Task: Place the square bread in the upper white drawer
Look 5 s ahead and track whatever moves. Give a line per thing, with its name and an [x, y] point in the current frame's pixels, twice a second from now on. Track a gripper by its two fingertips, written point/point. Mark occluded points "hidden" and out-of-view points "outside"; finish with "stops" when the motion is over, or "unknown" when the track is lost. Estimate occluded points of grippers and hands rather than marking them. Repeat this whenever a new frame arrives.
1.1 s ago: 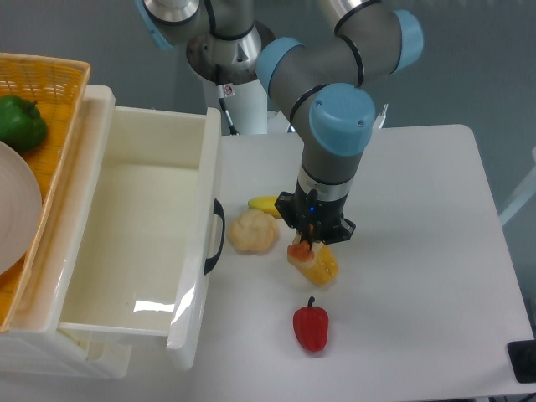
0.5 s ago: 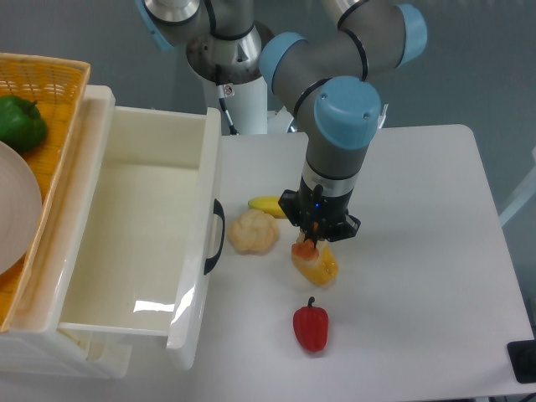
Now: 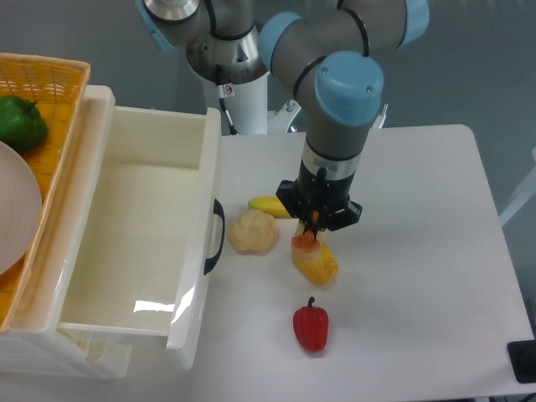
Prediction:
orange-topped bread roll: [309, 234] [299, 212] [287, 191] [271, 176] [247, 173] [212, 176] [179, 182] [160, 189] [153, 190] [145, 191] [141, 192]
gripper: [324, 232]/[324, 232] [308, 212]/[308, 212] [296, 190]/[296, 190] [281, 177]/[281, 177] [261, 175]/[261, 175] [225, 179]/[225, 179] [195, 187]/[192, 186] [180, 196]/[165, 192] [178, 198]/[157, 193] [182, 203]/[153, 196] [190, 205]/[147, 194]

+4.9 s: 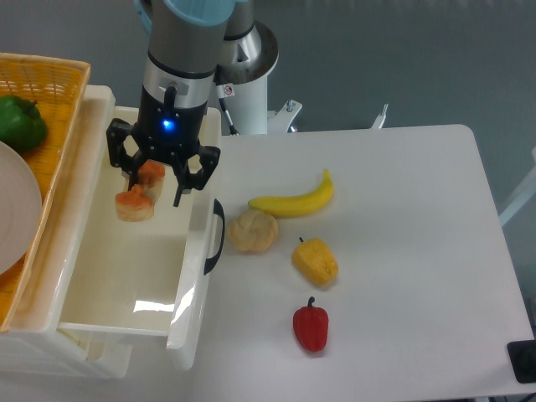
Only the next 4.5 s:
orange-topped bread roll: [140, 192] [145, 195] [151, 198] [157, 201] [159, 205] [157, 209] [163, 259] [163, 302] stops
gripper: [189, 205]/[147, 194] [194, 205]/[144, 193] [204, 211]/[149, 198] [223, 213]/[164, 202] [224, 215]/[166, 204] [223, 220]/[165, 209] [220, 219]/[162, 208] [219, 218]/[161, 206] [286, 212]/[229, 202] [351, 199]/[295, 192]

